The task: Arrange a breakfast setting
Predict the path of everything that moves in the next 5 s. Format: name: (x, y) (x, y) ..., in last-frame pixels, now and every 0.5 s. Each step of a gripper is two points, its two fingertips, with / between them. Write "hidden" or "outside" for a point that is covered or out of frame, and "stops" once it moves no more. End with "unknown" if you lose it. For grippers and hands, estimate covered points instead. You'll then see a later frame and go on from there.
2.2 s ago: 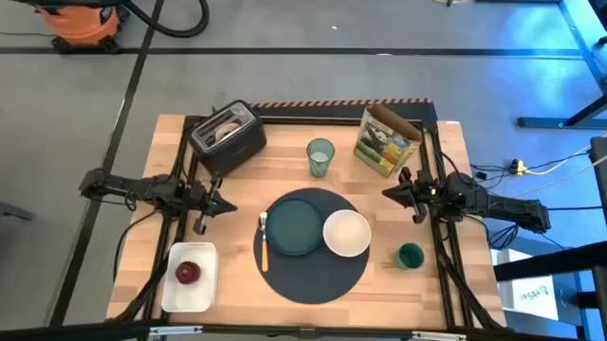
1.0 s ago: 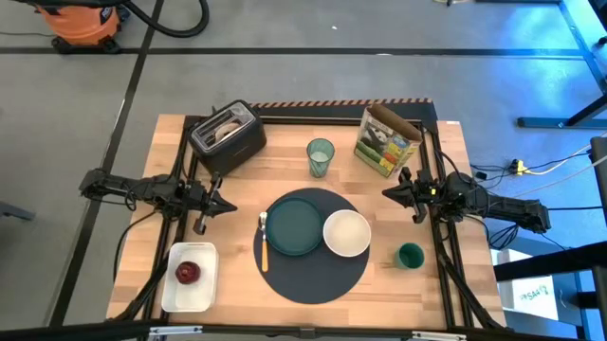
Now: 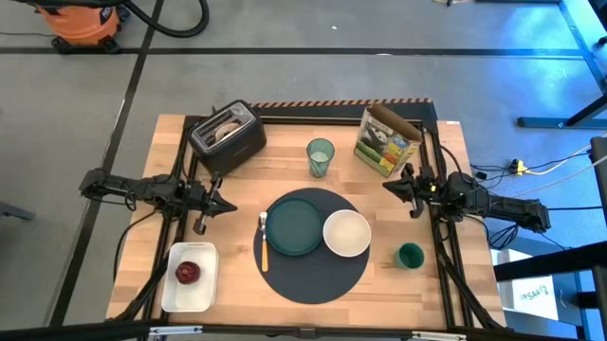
panda cereal box: (387, 140) (387, 140) (387, 140) (387, 140) (387, 140) (387, 140) (387, 140) (386, 135) (384, 118) (382, 101) (362, 114)
robot's left gripper: (237, 210)/(237, 210) (236, 207)/(236, 207) (215, 165)/(215, 165) (224, 150)/(224, 150) (255, 130)/(259, 137) (276, 106)/(280, 112) (271, 89)/(277, 96) (271, 108)/(276, 115) (268, 116)/(274, 123) (293, 113)/(297, 127) (302, 108)/(303, 133)
robot's right gripper: (384, 185)/(384, 185) (402, 163)/(402, 163) (420, 156)/(420, 156) (415, 139)/(415, 139) (424, 146)/(435, 137) (404, 167)/(419, 156) (401, 156)/(417, 147) (393, 146)/(402, 140) (400, 131)/(400, 131) (407, 118)/(407, 118) (380, 132)/(380, 132)

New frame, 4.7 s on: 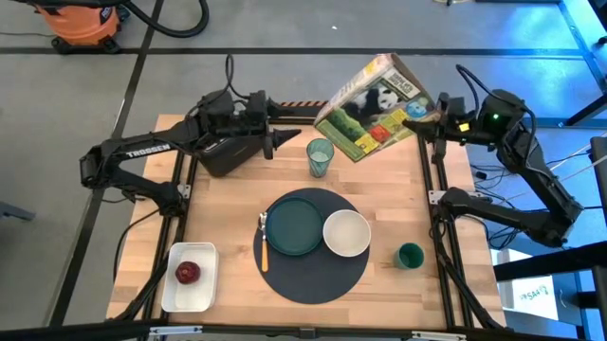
panda cereal box: (377, 108) (352, 118) (333, 128) (317, 153) (289, 199) (299, 205) (309, 211) stops
robot's left gripper: (297, 110)/(301, 129) (306, 120)/(303, 145) (304, 138)/(300, 152) (277, 155)/(273, 167) (264, 188)/(258, 200) (276, 194)/(270, 207) (285, 192)/(277, 204) (292, 191)/(283, 201) (295, 187)/(285, 196) stops
robot's right gripper: (403, 124)/(403, 124) (369, 136)/(369, 136) (365, 145)/(365, 145) (396, 132)/(394, 117) (407, 121)/(409, 106) (396, 129)/(399, 115) (393, 135)/(396, 122) stops

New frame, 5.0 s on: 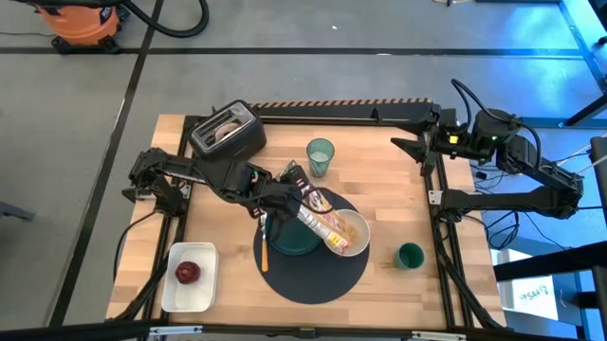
robot's left gripper: (296, 187)/(286, 194) (294, 188)/(284, 194) (295, 187)/(284, 193) (293, 188)/(283, 194) (293, 189)/(282, 195) (290, 190)/(279, 197) (287, 192)/(278, 200) (283, 189)/(275, 199) stops
robot's right gripper: (392, 139)/(395, 126) (392, 140)/(394, 127) (391, 141)/(393, 127) (386, 143)/(388, 129) (386, 143)/(388, 129) (386, 143)/(388, 129) (386, 143)/(388, 129) (386, 143)/(388, 129) (389, 145)/(390, 131) (397, 146)/(397, 132) (404, 146)/(404, 132)

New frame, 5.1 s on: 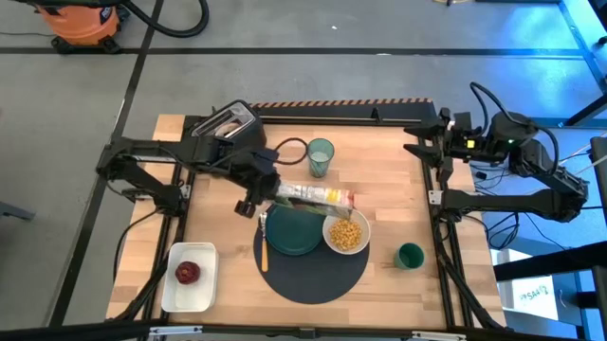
panda cereal box: (307, 198) (303, 202) (300, 141) (292, 117) (306, 124) (311, 138) (370, 101) (396, 119) (393, 135) stops
robot's left gripper: (279, 188)/(274, 199) (280, 193)/(276, 205) (277, 155)/(277, 168) (278, 137)/(277, 150) (289, 145)/(289, 157) (291, 144)/(292, 159) (273, 129)/(274, 148) (288, 133)/(292, 152) (293, 135)/(297, 155) (293, 139)/(297, 159) (285, 130)/(292, 148)
robot's right gripper: (404, 146)/(404, 131) (409, 135)/(408, 122) (425, 121)/(421, 106) (368, 126)/(366, 106) (340, 115)/(340, 96) (337, 116)/(337, 116) (389, 93)/(389, 93) (406, 107)/(406, 107) (397, 130)/(397, 130) (395, 134)/(400, 132) (400, 127)/(410, 122)

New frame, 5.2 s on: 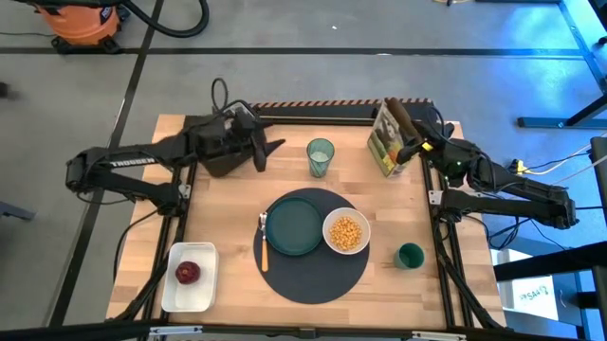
bagel half: hidden (227, 132) (227, 132) (226, 131) (228, 137) (247, 167) (265, 196) (277, 212) (284, 217) (288, 221) (288, 221)
robot's left gripper: (276, 122)/(285, 139) (227, 106)/(238, 117) (224, 120)/(229, 127) (227, 126)/(229, 129) (216, 120)/(216, 120) (230, 117)/(230, 117) (264, 177)/(264, 177) (279, 202)/(279, 203) (279, 192)/(281, 197) (263, 174)/(266, 182) (219, 207)/(222, 215)
robot's right gripper: (399, 127)/(410, 122) (410, 107)/(419, 99) (392, 114)/(401, 105) (393, 115)/(402, 106) (397, 110)/(406, 102) (399, 106)/(407, 98) (396, 109)/(403, 101) (392, 114)/(399, 106) (390, 117)/(398, 109) (391, 115)/(399, 108) (394, 110)/(402, 103)

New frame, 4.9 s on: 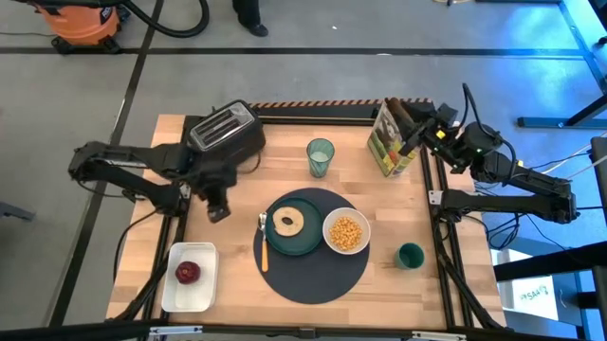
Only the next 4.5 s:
red apple: (188, 273) (188, 273) (188, 273) (188, 273) (188, 273) (188, 273) (190, 271) (201, 263) (212, 255) (279, 215)
robot's left gripper: (223, 200)/(227, 208) (203, 236)/(205, 246) (187, 274)/(185, 284) (182, 270)/(181, 278) (184, 270)/(183, 276) (184, 270)/(183, 276) (186, 270)/(185, 276) (186, 272)/(186, 273) (207, 250)/(207, 250) (278, 208)/(278, 208)
robot's right gripper: (393, 111)/(401, 104) (381, 116)/(389, 108) (374, 117)/(382, 109) (373, 117)/(381, 109) (373, 118)/(380, 110) (373, 117)/(380, 110) (373, 117)/(380, 110) (373, 117)/(380, 109) (373, 116)/(380, 108) (379, 117)/(386, 109)

